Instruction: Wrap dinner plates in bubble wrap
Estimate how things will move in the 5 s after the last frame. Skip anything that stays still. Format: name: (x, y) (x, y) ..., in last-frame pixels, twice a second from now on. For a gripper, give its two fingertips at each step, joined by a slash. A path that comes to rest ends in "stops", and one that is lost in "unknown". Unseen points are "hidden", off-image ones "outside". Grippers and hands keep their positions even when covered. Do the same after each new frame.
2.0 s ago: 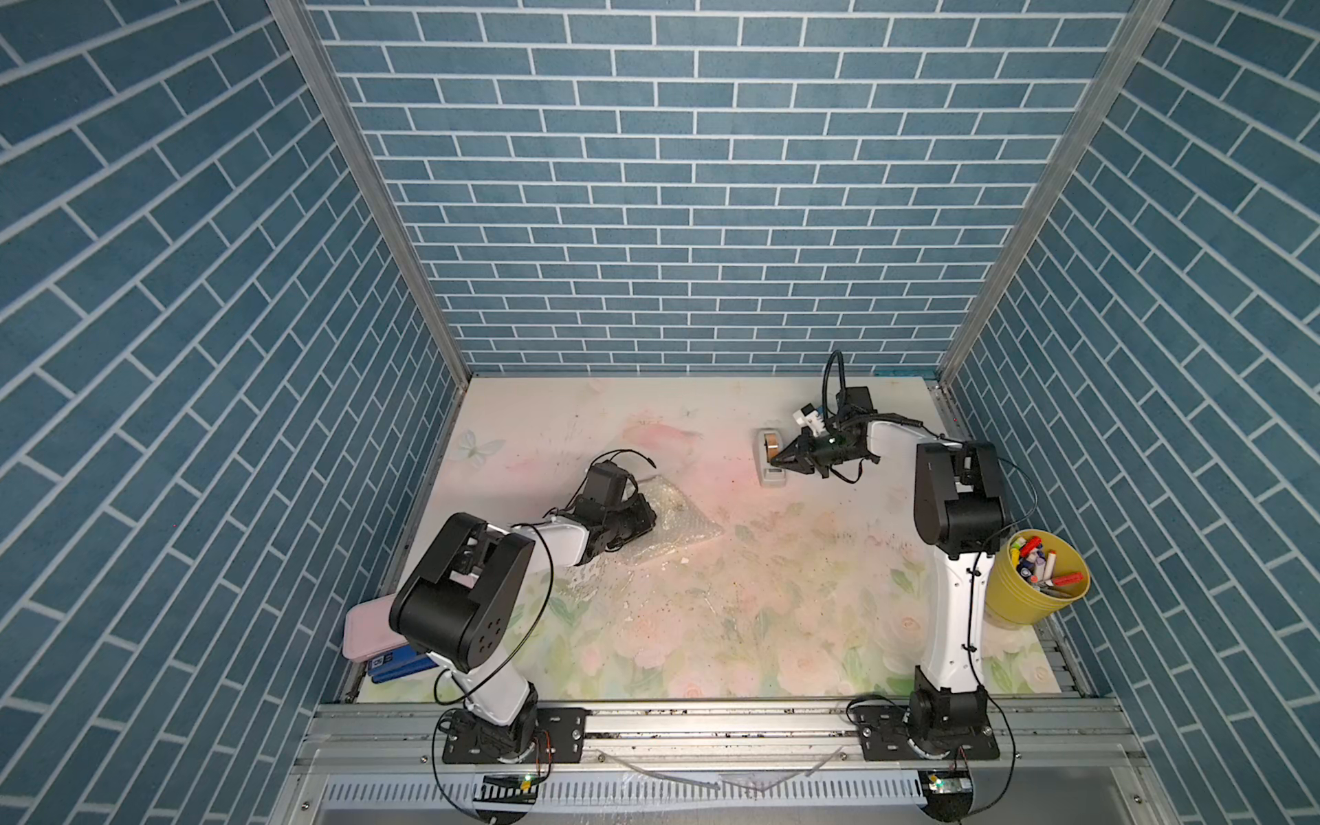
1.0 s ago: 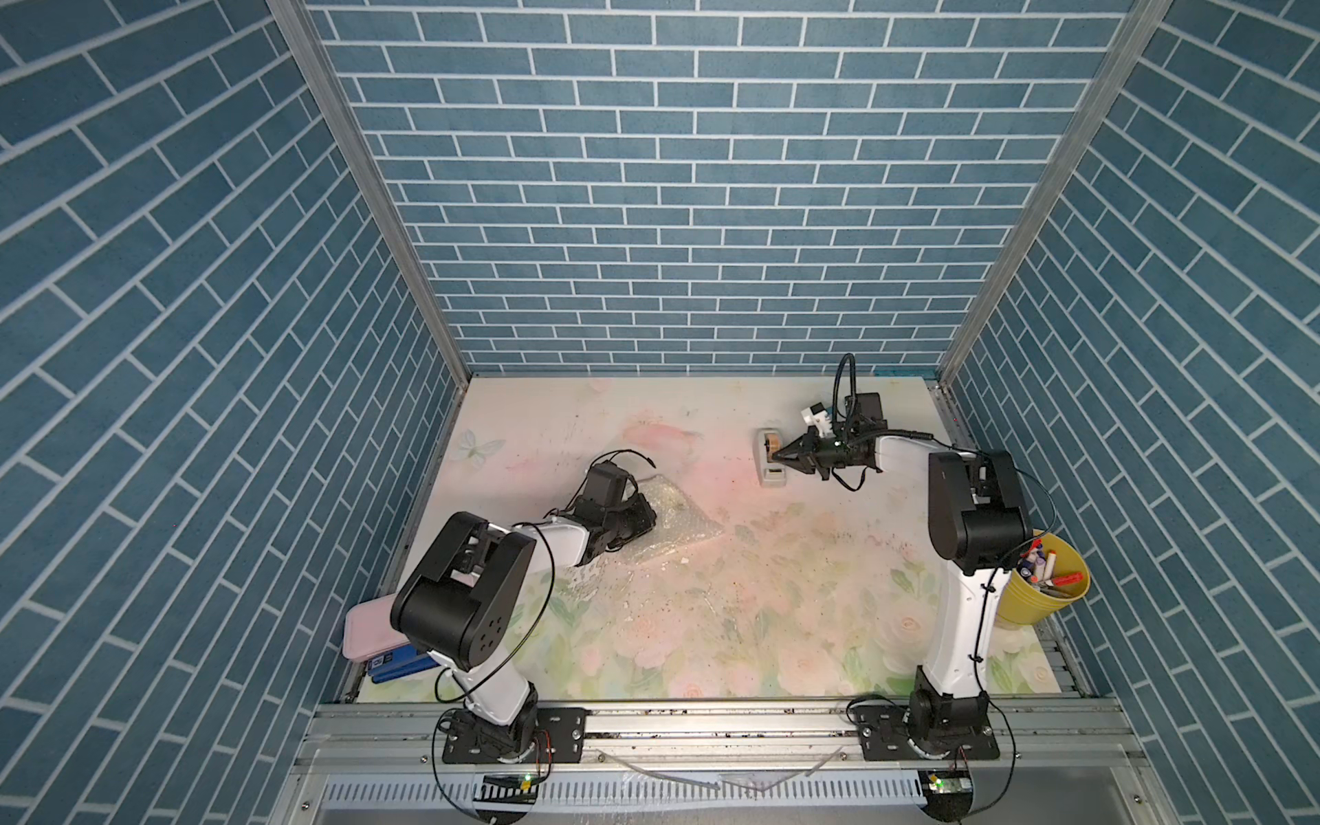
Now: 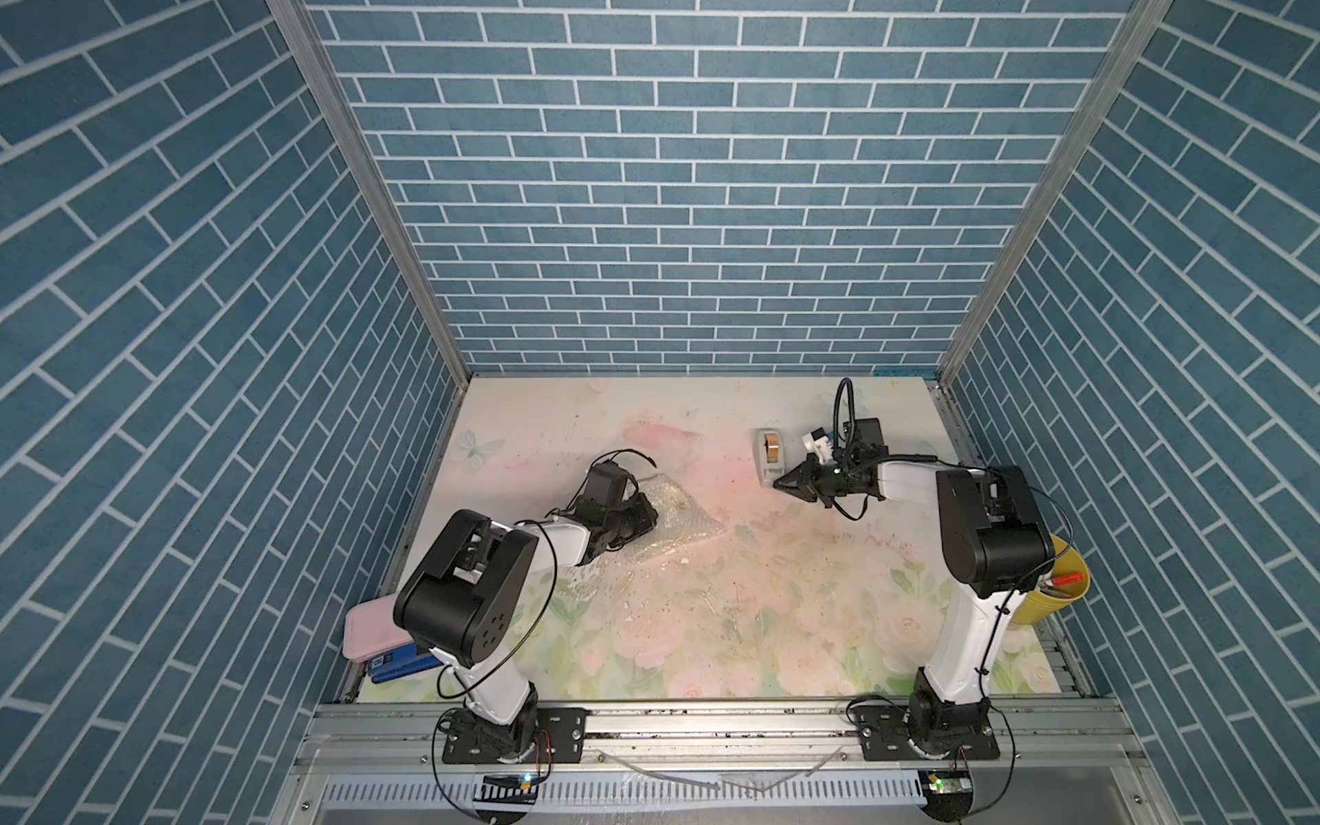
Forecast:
piece of clear tape: (773, 483) (771, 487) (775, 494) (775, 507) (708, 521) (677, 508) (673, 520) (669, 525) stops
robot's right gripper: (773, 486)/(774, 486) (773, 490)/(773, 491) (780, 497)/(781, 497) (788, 512)/(789, 513) (707, 524)/(708, 524) (675, 505)/(675, 506) (673, 520)/(674, 520) (675, 530)/(676, 531) (660, 521)/(686, 528) (657, 515)/(693, 524) (672, 510)/(698, 515)

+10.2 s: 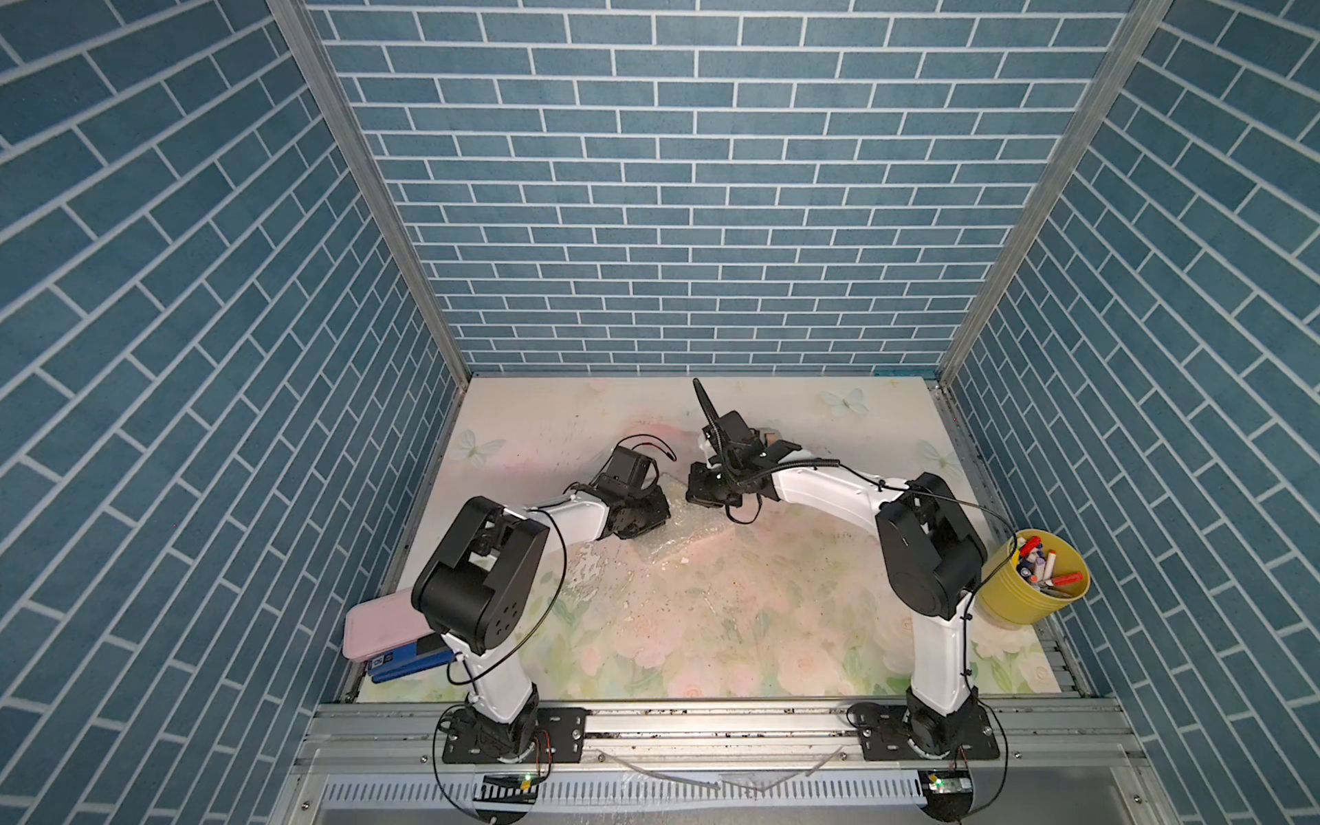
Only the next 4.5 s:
robot's left gripper: (662, 517)/(666, 515) (660, 516)/(680, 506) (631, 469)/(677, 456) (605, 484)/(629, 476) (622, 526)/(626, 523) (558, 497)/(573, 488) (492, 544)/(538, 517) (468, 530)/(521, 509) (488, 489)/(537, 477) (512, 487)/(562, 484)
robot's right gripper: (687, 498)/(687, 498) (682, 527)/(683, 527) (686, 483)/(706, 484) (733, 476)/(753, 476) (712, 498)/(729, 495) (834, 479)/(863, 484) (917, 521)/(959, 535) (927, 518)/(967, 533) (890, 496)/(940, 507) (888, 493)/(938, 504)

